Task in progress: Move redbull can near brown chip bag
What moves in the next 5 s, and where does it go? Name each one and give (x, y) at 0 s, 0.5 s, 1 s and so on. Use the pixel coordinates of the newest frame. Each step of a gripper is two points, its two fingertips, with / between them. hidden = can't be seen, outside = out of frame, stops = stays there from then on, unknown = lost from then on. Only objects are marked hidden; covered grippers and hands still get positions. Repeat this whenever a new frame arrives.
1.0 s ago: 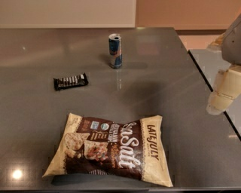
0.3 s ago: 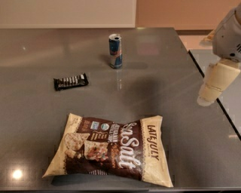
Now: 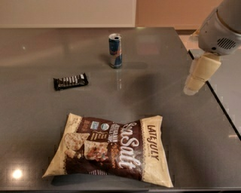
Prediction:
Red Bull can: (116, 51) (116, 51) (116, 51) (116, 51) (116, 51) (116, 51) (116, 51) (116, 51) (117, 50) (122, 52) (127, 58)
robot gripper: (188, 93)/(191, 38) (171, 77)/(178, 32) (150, 63)/(163, 27) (131, 56)/(144, 27) (119, 54)/(131, 29) (113, 57)/(124, 32) (108, 57)/(119, 33) (109, 51)/(114, 39) (112, 47)/(114, 39) (117, 49)/(119, 40) (122, 55)/(124, 45)

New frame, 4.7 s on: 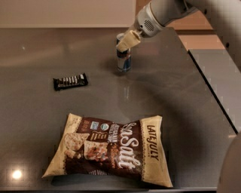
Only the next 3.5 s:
Red Bull can: (124, 53) (129, 61) (131, 72) (130, 83) (129, 90) (128, 95) (129, 94) (130, 93)
robot gripper: (119, 50)/(121, 41) (124, 58)/(126, 47) (126, 69)/(129, 57) (126, 80)/(128, 68) (124, 88)/(126, 75) (124, 93)/(126, 79) (125, 93)/(127, 79) (125, 93)/(128, 78)

